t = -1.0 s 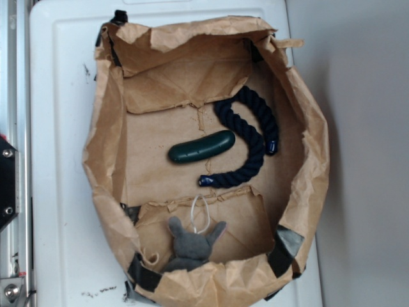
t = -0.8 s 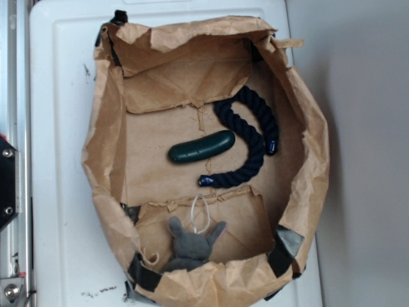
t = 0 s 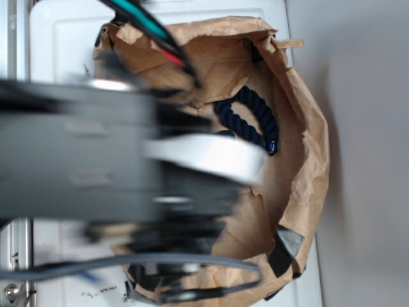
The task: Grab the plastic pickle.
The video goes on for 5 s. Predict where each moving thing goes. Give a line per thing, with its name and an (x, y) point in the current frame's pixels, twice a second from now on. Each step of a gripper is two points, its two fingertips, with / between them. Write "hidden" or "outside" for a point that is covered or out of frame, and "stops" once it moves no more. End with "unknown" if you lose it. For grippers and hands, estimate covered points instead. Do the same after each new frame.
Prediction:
black robot gripper: (173, 246)/(173, 157) (198, 225)/(198, 135) (203, 221)/(203, 131) (133, 207)/(133, 119) (63, 194)/(63, 107) (94, 197)/(94, 109) (162, 200)/(163, 114) (188, 187)/(189, 106) (214, 173)/(216, 99) (235, 162)/(239, 96) (235, 148)/(238, 90)

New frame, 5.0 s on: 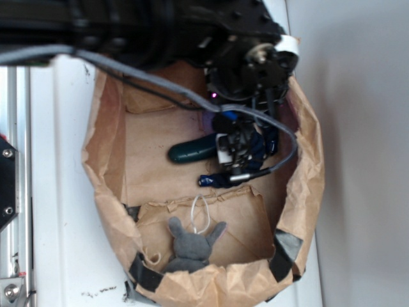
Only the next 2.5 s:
green plastic pickle: (201, 147) (190, 142) (182, 136) hidden hidden (181, 135)
black robot gripper: (235, 148)/(238, 90) (209, 150)/(211, 91) (184, 156)/(185, 96) (177, 165)/(174, 102) (185, 167)/(177, 106) (198, 167)/(184, 109)

